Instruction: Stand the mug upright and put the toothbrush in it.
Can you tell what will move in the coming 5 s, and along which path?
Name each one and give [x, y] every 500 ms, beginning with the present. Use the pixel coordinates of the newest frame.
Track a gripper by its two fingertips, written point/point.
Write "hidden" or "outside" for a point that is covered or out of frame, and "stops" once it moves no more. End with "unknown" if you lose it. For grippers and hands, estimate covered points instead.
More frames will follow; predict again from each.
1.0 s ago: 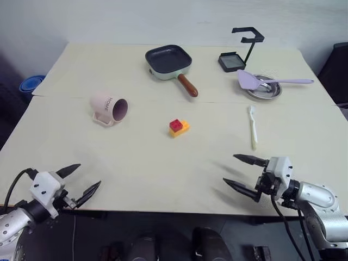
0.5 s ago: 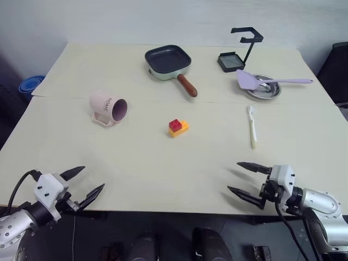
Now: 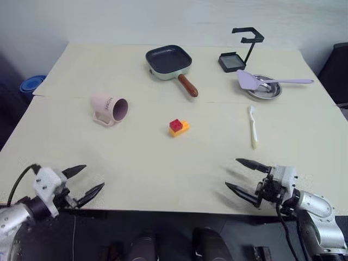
red and yellow toy blocks: [179, 128] [179, 128] [182, 127] [119, 144] [43, 168] [47, 165] [47, 165] [47, 165] hidden [47, 165] [47, 165]
pink mug: [109, 109] [109, 109] [109, 109] [109, 109] [109, 109] [109, 109] [109, 109] [109, 109] [119, 113] [149, 109] [185, 126]
left gripper: [86, 165]/[105, 183] [160, 114]/[175, 128] [182, 122]/[189, 129] [119, 141]/[128, 145] [42, 164]/[54, 165] [11, 153]/[41, 167] [66, 130]/[82, 149] [99, 118]/[109, 138] [122, 123]/[126, 130] [151, 128]/[154, 130] [191, 142]/[195, 144]
right gripper: [235, 159]/[225, 182] [241, 140]/[225, 164] [244, 144]/[227, 167] [225, 146]/[214, 173] [203, 150]/[199, 181] [227, 147]/[219, 173] [233, 151]/[224, 178] [235, 147]/[221, 173] [237, 148]/[222, 173] [237, 144]/[220, 168] [242, 147]/[227, 171]

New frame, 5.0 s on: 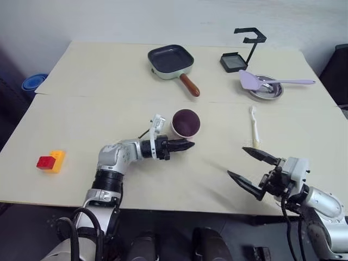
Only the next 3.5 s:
pink mug: [185, 126] [183, 129] [181, 129] stops
white toothbrush: [253, 127] [253, 127] [253, 127] [253, 127] [244, 120] [196, 74] [186, 92] [190, 117]
left gripper: [191, 142]/[195, 144] [184, 143]/[188, 144] [157, 138]/[164, 152] [138, 136]/[147, 161] [136, 137]/[146, 163] [128, 134]/[141, 156] [121, 139]/[135, 159] [115, 147]/[128, 167]
right gripper: [242, 147]/[227, 171] [246, 152]/[231, 173] [260, 133]/[243, 148] [262, 121]/[244, 128] [248, 121]/[242, 124] [199, 86]/[192, 90] [199, 97]/[192, 110] [218, 112]/[208, 136]

